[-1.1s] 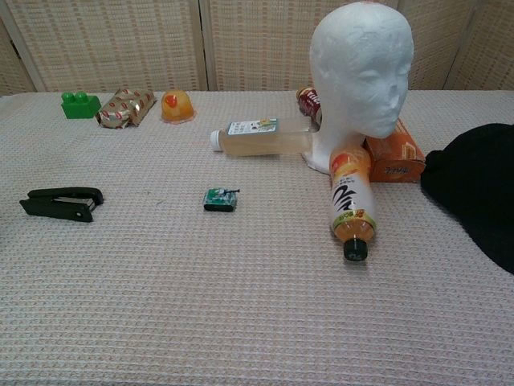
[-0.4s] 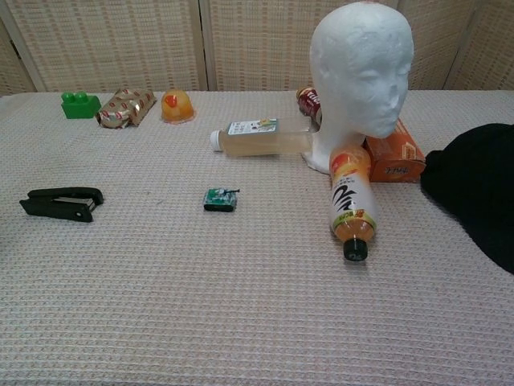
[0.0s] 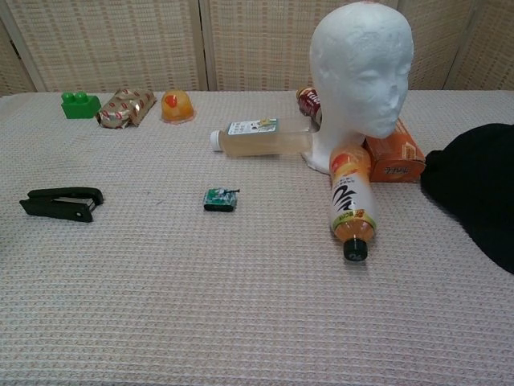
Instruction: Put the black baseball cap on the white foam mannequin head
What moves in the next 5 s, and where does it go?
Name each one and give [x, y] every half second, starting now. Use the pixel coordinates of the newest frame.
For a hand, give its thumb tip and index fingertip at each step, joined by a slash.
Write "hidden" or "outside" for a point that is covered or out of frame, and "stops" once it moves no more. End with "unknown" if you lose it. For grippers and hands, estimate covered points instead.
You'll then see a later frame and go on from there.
black baseball cap: [494, 191] [494, 191] [494, 191] [494, 191] [492, 186] [489, 177] [487, 162] [500, 122] [511, 98] [485, 46] [405, 10]

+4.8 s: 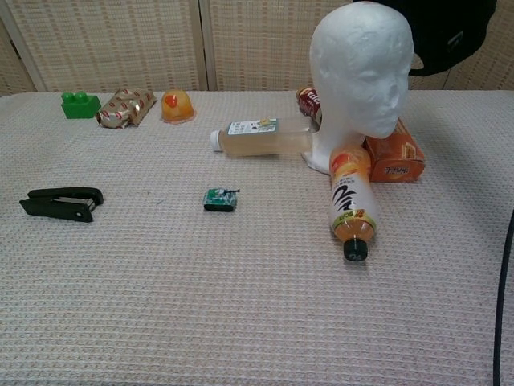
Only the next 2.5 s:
black baseball cap: [430, 18] [374, 4] [372, 21] [369, 39] [369, 45] [369, 45]
black robot hand: outside outside [423, 48]/[446, 30] [430, 75]/[487, 61] outside outside

